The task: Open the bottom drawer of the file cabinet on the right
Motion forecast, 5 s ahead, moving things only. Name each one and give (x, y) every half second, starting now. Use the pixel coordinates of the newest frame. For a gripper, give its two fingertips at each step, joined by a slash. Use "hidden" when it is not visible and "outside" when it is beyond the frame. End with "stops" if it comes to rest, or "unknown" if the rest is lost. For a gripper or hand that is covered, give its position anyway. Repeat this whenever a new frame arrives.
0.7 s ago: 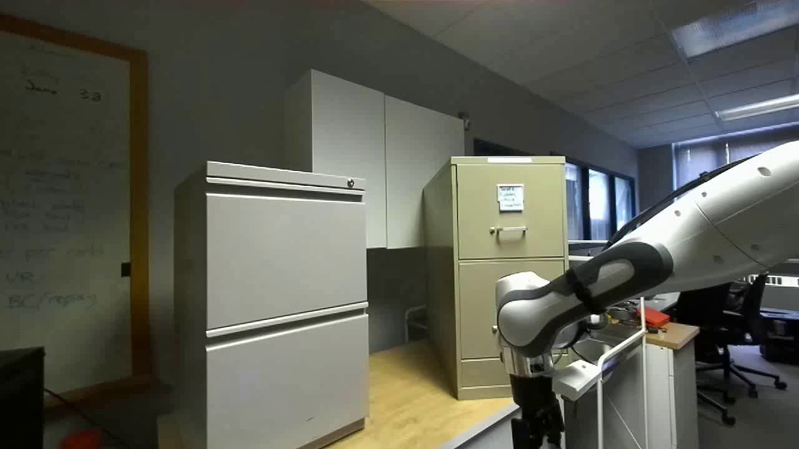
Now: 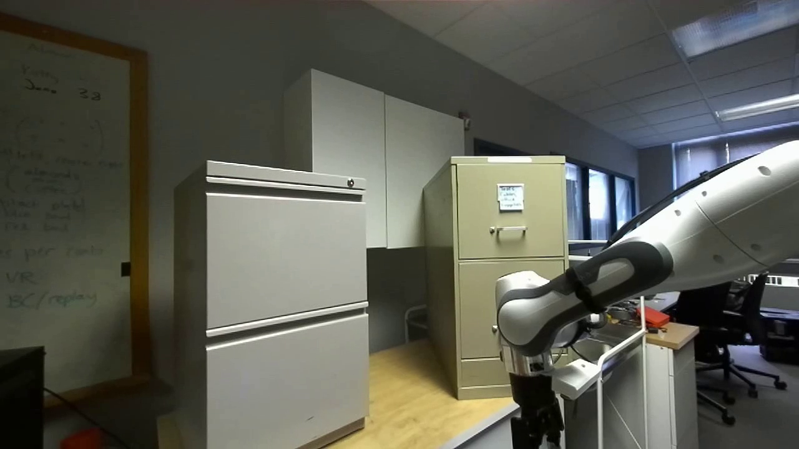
gripper: outside outside (515, 440)/outside (481, 399)/(450, 396) (502, 372)/(473, 360) (529, 356)/(502, 337) (543, 341)/(521, 317) (545, 339)/(525, 314) (539, 350)/(518, 326) (546, 337)/(524, 314) (540, 335)/(520, 313)

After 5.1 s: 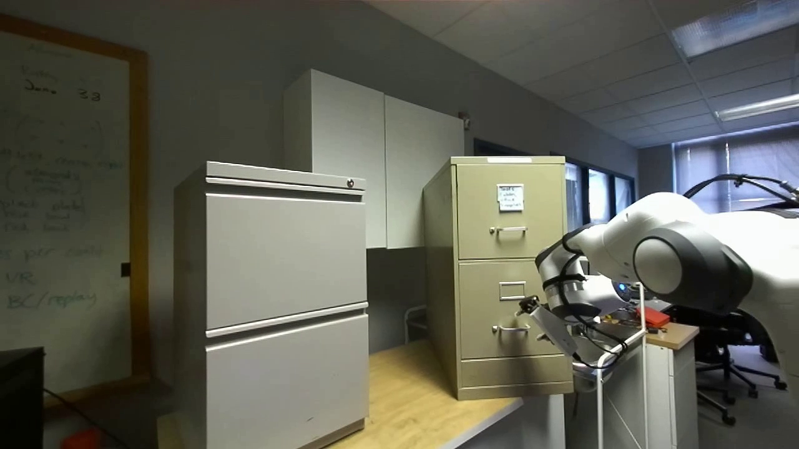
olive-beige file cabinet drawer: (513, 309) (513, 309) (513, 309) (513, 309) (513, 309) (515, 311) (520, 315) (528, 321) (538, 329) (549, 336) (555, 341)
gripper: (539, 336)/(519, 314) (537, 349)/(520, 329) (528, 343)/(520, 333) (525, 334)/(523, 333) (524, 333)/(522, 332) (525, 335)/(523, 333) (532, 342)/(530, 340) (540, 352)/(538, 350) (553, 363)/(551, 362) (567, 376)/(565, 374) (586, 395)/(572, 384)

